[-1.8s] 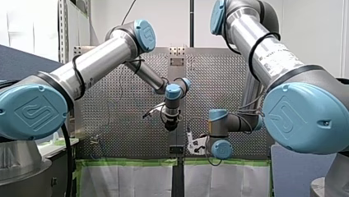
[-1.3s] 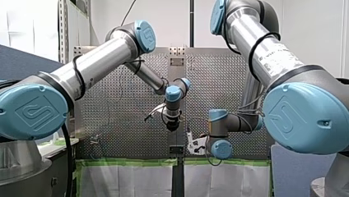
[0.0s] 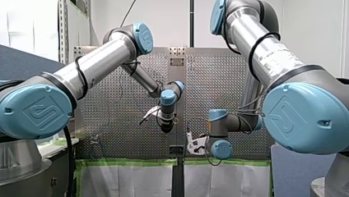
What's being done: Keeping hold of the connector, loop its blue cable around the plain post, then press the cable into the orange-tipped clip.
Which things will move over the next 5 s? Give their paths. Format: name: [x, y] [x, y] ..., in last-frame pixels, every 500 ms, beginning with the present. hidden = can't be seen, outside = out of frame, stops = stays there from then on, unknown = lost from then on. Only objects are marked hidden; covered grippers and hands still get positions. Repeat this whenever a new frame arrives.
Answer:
blue cable with connector: [145, 153] [145, 153] [145, 153] [145, 153] [145, 153] [145, 153] [145, 153] [146, 153] [147, 152] [149, 151] [152, 150]
robot's left gripper: [167, 133] [171, 139] [171, 150] [170, 155] [171, 155] [172, 155] [171, 157] [172, 149] [171, 148] [169, 152] [174, 145]
robot's right gripper: [204, 139] [204, 139] [204, 139] [204, 139] [204, 139] [204, 139] [204, 140] [206, 140] [210, 140] [214, 139] [215, 139]

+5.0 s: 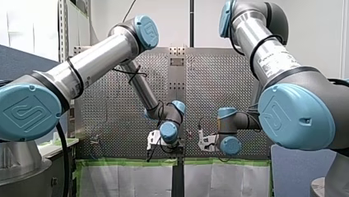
blue cable with connector: [152, 150] [153, 148] [155, 146] [156, 145] [157, 145] [158, 144] [158, 144] [159, 143] stops
robot's left gripper: [174, 145] [176, 136] [179, 133] [180, 136] [179, 136] [180, 133] [179, 132] [178, 132] [177, 133] [176, 137] [175, 135]
robot's right gripper: [215, 139] [217, 137] [218, 135] [220, 133] [222, 141] [222, 138] [223, 138] [224, 137] [224, 137] [225, 135] [228, 133]

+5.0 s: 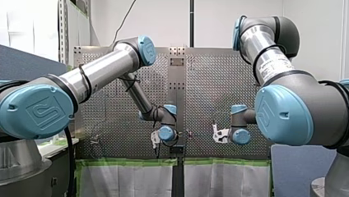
robot's left gripper: [175, 135] [177, 135] [180, 138] [184, 133] [185, 141] [189, 136] [189, 136] [187, 138] [180, 137] [180, 131] [183, 129]

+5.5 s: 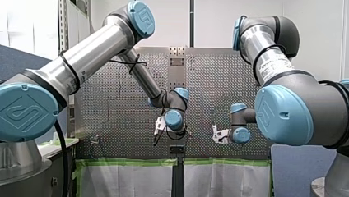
blue cable with connector: [160, 139] [160, 138] [160, 138] [160, 138] [160, 137] [159, 134] [158, 130] [157, 127] [156, 125] stops
robot's left gripper: [182, 131] [184, 132] [184, 132] [184, 133] [180, 131] [176, 120] [173, 110] [169, 101] [162, 94] [159, 93] [159, 93]

